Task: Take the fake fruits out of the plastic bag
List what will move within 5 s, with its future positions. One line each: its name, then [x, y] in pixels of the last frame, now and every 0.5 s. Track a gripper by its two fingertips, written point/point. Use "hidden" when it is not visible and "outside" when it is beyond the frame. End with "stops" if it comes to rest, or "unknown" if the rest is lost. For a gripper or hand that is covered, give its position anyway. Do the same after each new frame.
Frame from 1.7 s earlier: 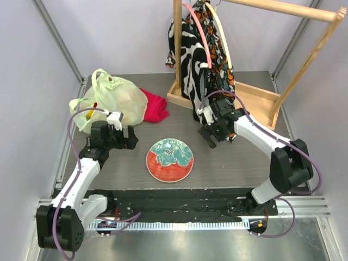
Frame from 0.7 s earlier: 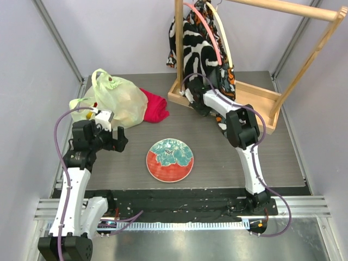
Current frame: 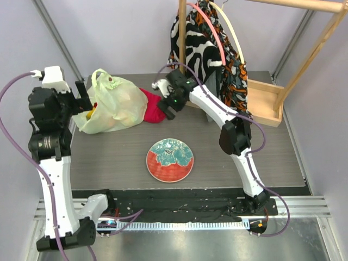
pale green plastic bag: [110, 103] [111, 103] [111, 103] [115, 108] [119, 115] [121, 118] [127, 122] [125, 126] [124, 131] [125, 134] [125, 135]
bumpy green fake fruit: hidden hidden hidden hidden [108, 137] [109, 138] hidden hidden [117, 145] [117, 149] [117, 151]
fake peach: hidden hidden hidden hidden [114, 126] [115, 128] [117, 131] [119, 134] [119, 135] [119, 137] [120, 139]
yellow fake mango: [91, 113] [91, 113] [91, 113] [98, 118] [105, 125] [106, 129] [107, 134] hidden [109, 137] [109, 138] hidden
fake pineapple: hidden hidden hidden hidden [114, 111] [116, 113] [120, 116] [122, 116] [121, 118] [120, 121] [119, 123]
red fake fruit: [95, 105] [95, 105] [95, 105] [96, 106] hidden hidden [101, 129] hidden hidden hidden hidden
robot's left gripper: [61, 98]/[87, 94] [48, 92]/[71, 89] [71, 110]/[80, 110] [97, 125]/[97, 125] [108, 138]/[109, 138] [106, 136]/[106, 136] [98, 129]/[99, 129] [108, 139]/[109, 139] [109, 148]/[109, 148] [105, 146]/[106, 146] [109, 153]/[109, 153]
robot's right gripper: [170, 118]/[179, 106] [145, 86]/[157, 77] [140, 92]/[151, 84] [129, 95]/[139, 89] [117, 99]/[127, 93] [120, 97]/[122, 96] [163, 99]/[164, 99] [144, 102]/[151, 92] [134, 140]/[137, 134] [140, 160]/[143, 153] [128, 139]/[134, 127]

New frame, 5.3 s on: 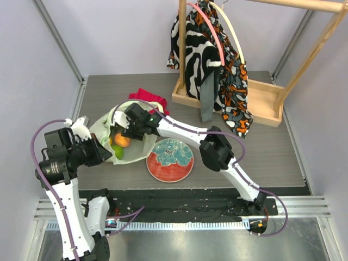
pale green plastic bag: [126, 134] [126, 134] [126, 135] [125, 135] [122, 134] [121, 133] [123, 133] [127, 131] [124, 144] [123, 145] [123, 147]
orange-green fake papaya: hidden hidden [123, 127] [139, 129] [178, 145] [176, 148] [170, 161] [169, 168] [170, 161] stops
bumpy green fake fruit: [116, 152] [116, 152] [116, 154] hidden hidden [115, 149] [116, 149] [120, 143] [119, 149] stops
fake peach: [122, 140] [118, 139] [120, 140] [122, 139] [124, 138] [124, 137] [124, 137] [127, 134] hidden [138, 144] [138, 144]
yellow fake mango: [110, 142] [110, 142] hidden hidden hidden hidden hidden [107, 142] [108, 152] [110, 155] [110, 155]
fake pineapple: hidden hidden [120, 123] [123, 120] [121, 121] [120, 121] [121, 121] [117, 125] [117, 137] hidden hidden
red fake fruit: hidden hidden hidden hidden hidden hidden hidden [99, 135] [103, 144] hidden hidden
robot's left gripper: [111, 153]/[111, 153] [112, 154]/[112, 154] [113, 154]/[114, 154] [111, 142]/[112, 142] [109, 133]/[109, 133] [93, 141]/[93, 141] [95, 146]/[95, 146] [97, 140]/[97, 140] [90, 148]/[91, 148] [87, 159]/[88, 160] [88, 162]/[89, 162]
robot's right gripper: [135, 136]/[137, 122] [138, 139]/[138, 129] [132, 137]/[133, 125] [153, 146]/[155, 133] [184, 152]/[187, 142] [176, 152]/[180, 140] [151, 127]/[156, 107] [130, 144]/[135, 135] [128, 163]/[133, 151] [121, 149]/[132, 137] [116, 152]/[126, 141]

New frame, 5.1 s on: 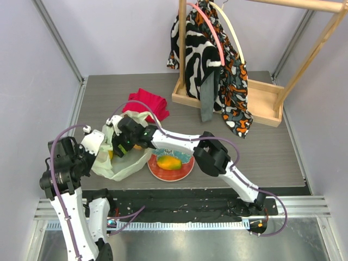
bumpy green fake fruit: [121, 149] [122, 149] [144, 147] [185, 148] [185, 149] [183, 154] stops
robot's left gripper: [88, 162]/[89, 162] [90, 163]/[91, 164] [99, 161]/[100, 161] [99, 159]/[99, 160] [99, 161]/[100, 161] [100, 160]/[101, 160] [102, 157]/[103, 158] [102, 157]/[103, 157] [101, 159]/[102, 159] stops
robot's right gripper: [115, 153]/[125, 142] [120, 154]/[127, 144] [140, 151]/[141, 135] [189, 150]/[191, 138] [184, 152]/[187, 144] [181, 156]/[186, 145] [159, 138]/[159, 119] [133, 148]/[136, 135] [134, 144]/[141, 130] [132, 145]/[138, 131] [128, 153]/[135, 137]

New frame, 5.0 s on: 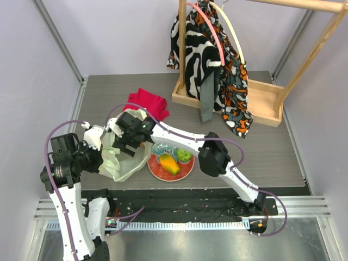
pale green plastic bag: [124, 146] [125, 142] [126, 143] [128, 144] [130, 142] [130, 142] [130, 143] [127, 142] [126, 138] [124, 133] [129, 127]
bumpy green fake fruit: [184, 154] [184, 154] [184, 154] [184, 153] [184, 153] [184, 156] [182, 163] [181, 166] stops
fake peach: [139, 141] [139, 139] [139, 140] [149, 139] [180, 140] [176, 136] [177, 146] [176, 151] stops
fake pineapple: hidden hidden hidden [126, 127] [126, 127] [126, 127] [126, 127] [125, 127] [121, 127] [120, 126] [133, 120]
robot's left gripper: [102, 160]/[103, 160] [102, 160]/[103, 160] [102, 160]/[103, 160] [102, 158]/[102, 158] [102, 157]/[102, 157] [102, 158]/[102, 158] [101, 158]/[102, 158] [100, 155]/[101, 156] [95, 144]/[95, 144] [90, 137]/[91, 138] [89, 71]/[90, 71]
robot's right gripper: [129, 152]/[135, 136] [134, 141]/[142, 125] [133, 144]/[138, 130] [145, 145]/[146, 128] [186, 144]/[187, 129] [174, 141]/[176, 129] [176, 157]/[178, 144] [177, 148]/[180, 130] [140, 129]/[143, 115] [136, 131]/[142, 123] [159, 71]/[170, 64]

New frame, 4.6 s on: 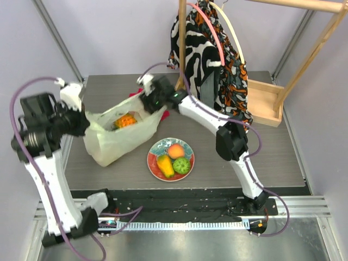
pale green plastic bag: [123, 130] [131, 125] [136, 122] [134, 125] [132, 130] [129, 136] [128, 138] [129, 136] [132, 135] stops
yellow fake mango: hidden hidden [123, 134] [118, 140] [117, 143] [117, 144] [116, 145] [120, 145] [125, 142] [137, 146] [158, 155]
fake pineapple: [124, 122] [136, 119] [142, 120] [148, 115] [147, 118] [143, 123] hidden hidden hidden [139, 122] [136, 120]
red fake fruit: hidden hidden [119, 130] [115, 134] hidden hidden [108, 138] [110, 137] stops
robot's left gripper: [89, 122]/[90, 123] [94, 73]/[94, 73] [108, 125]/[109, 126] [91, 141]/[92, 141] [87, 165]/[88, 165] [89, 159]/[90, 159] [89, 158]/[90, 158] [90, 158]/[91, 158] [94, 156]/[95, 156] [96, 155]/[97, 155] [95, 153]/[96, 153]
robot's right gripper: [145, 109]/[153, 102] [159, 76]/[170, 67] [159, 116]/[167, 105] [128, 141]/[134, 131] [127, 169]/[134, 155] [116, 144]/[127, 134] [109, 144]/[122, 139] [110, 144]/[119, 142] [123, 134]/[130, 132] [133, 149]/[134, 141] [153, 164]/[153, 155]

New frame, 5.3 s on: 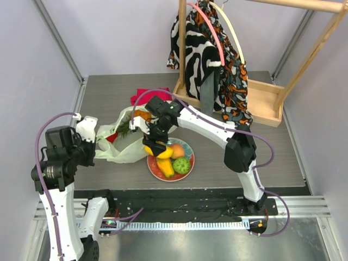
pale green plastic bag: [133, 135] [133, 132] [133, 133] [133, 132] [133, 133] [129, 135] [124, 138] [124, 140] [120, 146] [120, 143] [128, 120]
orange-green fake papaya: [165, 166] [165, 166] [164, 166] [161, 166] [157, 164] stops
bumpy green fake fruit: [182, 165] [182, 166] [180, 169] [176, 171] [172, 167] stops
fake peach: [177, 151] [181, 152] [182, 155] [184, 157] stops
yellow fake mango: [159, 151] [168, 139] [175, 142] [173, 145] stops
fake pineapple: [136, 120] [135, 121] [135, 122] [135, 121] [136, 121] [130, 127] [127, 135] [127, 139] [126, 143] [127, 139] [135, 117]
red fake fruit: [112, 137] [112, 138] [112, 138] [112, 138] [111, 137] [107, 140] [103, 147] [108, 150] hidden hidden hidden
robot's left gripper: [94, 153]/[95, 153] [95, 152]/[96, 152] [96, 153]/[97, 153] [96, 153]/[97, 153] [92, 152]/[93, 152] [86, 150]/[87, 151] [74, 153]/[75, 153] [94, 150]/[95, 150] [103, 151]/[104, 152] [101, 142]/[102, 143] [101, 135]/[102, 135]
robot's right gripper: [155, 155]/[154, 144] [165, 143]/[162, 131] [173, 146]/[170, 135] [174, 151]/[169, 135] [150, 133]/[150, 115] [127, 149]/[129, 139] [115, 149]/[122, 138] [107, 139]/[117, 137] [101, 150]/[114, 150] [98, 148]/[111, 147] [122, 108]/[135, 105]

